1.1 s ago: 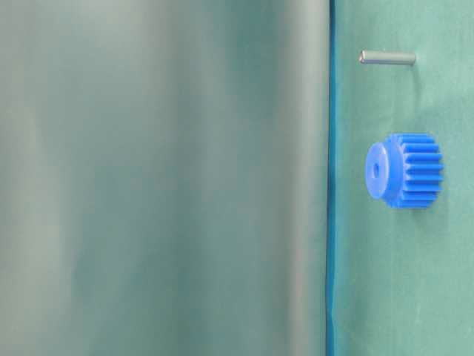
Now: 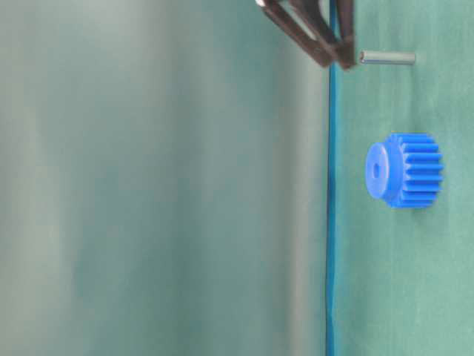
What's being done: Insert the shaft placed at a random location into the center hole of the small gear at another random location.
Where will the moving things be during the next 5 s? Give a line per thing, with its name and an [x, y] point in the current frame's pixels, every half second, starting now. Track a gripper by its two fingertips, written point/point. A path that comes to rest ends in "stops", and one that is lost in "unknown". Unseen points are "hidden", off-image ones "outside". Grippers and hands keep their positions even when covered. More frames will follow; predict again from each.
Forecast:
small metal shaft: [387, 58] [386, 58] [384, 59] [373, 84] [355, 124] [337, 165] [338, 174] [365, 171] [383, 169] [390, 169] [394, 169]
black and white robot gripper: [349, 68]/[326, 65] [353, 70]/[338, 67] [358, 73]/[349, 70] [349, 98]/[343, 96] [331, 140]/[326, 137] [312, 181]/[308, 179] [313, 191]/[309, 188] [339, 188]/[335, 185] [357, 186]/[352, 183] [364, 186]/[359, 183] [371, 189]/[358, 182]

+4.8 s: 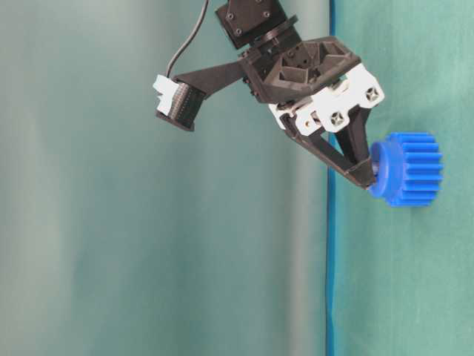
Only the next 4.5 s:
black and white robot gripper: [368, 186]/[363, 183] [377, 194]/[349, 180] [327, 199]/[305, 184] outside outside outside outside outside outside outside

